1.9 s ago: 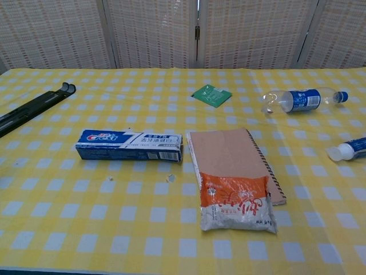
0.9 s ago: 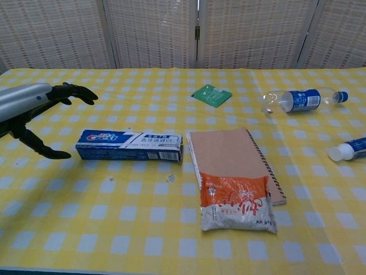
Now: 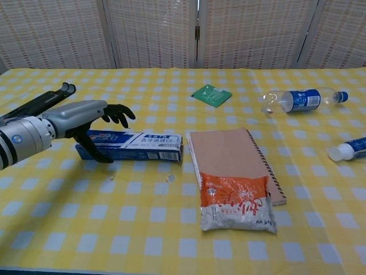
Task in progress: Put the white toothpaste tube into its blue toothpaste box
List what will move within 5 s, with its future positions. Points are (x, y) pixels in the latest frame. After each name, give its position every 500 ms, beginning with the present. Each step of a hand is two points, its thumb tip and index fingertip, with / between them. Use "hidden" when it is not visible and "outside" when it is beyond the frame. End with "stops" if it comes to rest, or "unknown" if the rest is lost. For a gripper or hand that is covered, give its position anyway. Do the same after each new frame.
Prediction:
blue toothpaste box: (130, 146) (130, 146) (131, 140) (127, 135) (118, 130) (113, 128) (106, 119) (104, 108) (113, 102) (112, 68) (99, 45)
white toothpaste tube: (359, 148) (359, 148) (359, 148) (359, 148) (358, 148) (354, 146) (345, 142) (315, 93) (219, 18) hidden hidden
left robot hand: (113, 162)/(134, 118) (121, 155)/(136, 129) (123, 150)/(134, 124) (121, 144)/(129, 118) (112, 139)/(120, 113) (107, 137)/(115, 111) (99, 129)/(107, 103) (94, 120)/(103, 92) (100, 117)/(110, 88) (102, 85)/(106, 55) (90, 63)/(89, 33)
right robot hand: outside outside outside (365, 144)/(352, 122) (362, 157)/(337, 139) (346, 155)/(332, 141) (333, 147)/(319, 128) (315, 83)/(305, 57) outside outside outside

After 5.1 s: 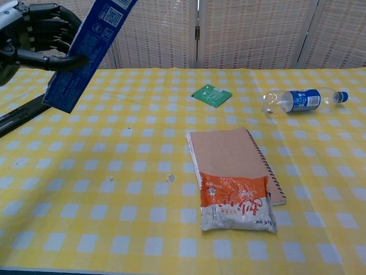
blue toothpaste box: (96, 41) (104, 48) (109, 44) (110, 32) (101, 19) (86, 9) (67, 6) (35, 3) (32, 17) (66, 48) (81, 94)
left robot hand: (88, 60)/(85, 29) (96, 67)/(94, 33) (102, 63)/(100, 26) (106, 50)/(102, 12) (106, 21)/(101, 2) (98, 0)/(90, 0) (73, 0)/(69, 0) outside outside (64, 47)/(53, 15) (75, 115)/(69, 70)

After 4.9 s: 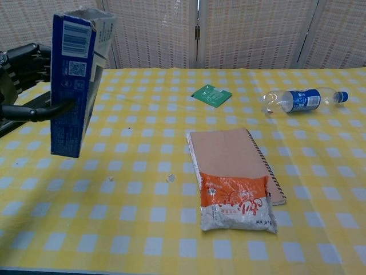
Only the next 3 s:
blue toothpaste box: (79, 82) (90, 135) (104, 166) (112, 190) (111, 193) stops
left robot hand: (74, 104)/(66, 58) (80, 153)/(84, 113) (94, 180)/(102, 146) (98, 199)/(113, 163) (65, 185)/(88, 136) (45, 176)/(73, 120) outside

